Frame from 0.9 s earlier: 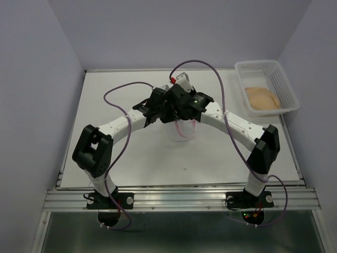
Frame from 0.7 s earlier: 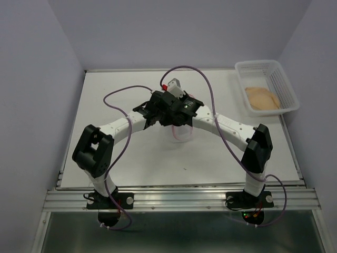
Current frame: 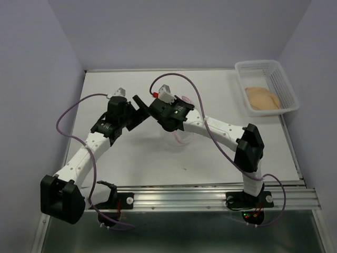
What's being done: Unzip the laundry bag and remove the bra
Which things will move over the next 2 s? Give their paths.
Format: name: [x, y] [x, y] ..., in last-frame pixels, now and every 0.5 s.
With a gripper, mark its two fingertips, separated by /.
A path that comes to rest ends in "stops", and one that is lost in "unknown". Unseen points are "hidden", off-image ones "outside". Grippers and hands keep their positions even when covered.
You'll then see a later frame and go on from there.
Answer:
white mesh laundry bag with pink trim: [178, 123] [169, 135] [179, 134] stops
robot's left gripper: [141, 121]/[153, 112] [117, 131]/[127, 119] [116, 134]/[127, 121] [116, 133]/[127, 121] [111, 127]/[123, 115]
robot's right gripper: [193, 105]/[193, 105] [168, 130]/[170, 126] [146, 147]/[159, 132] [185, 115]/[204, 115] [237, 105]/[254, 116]

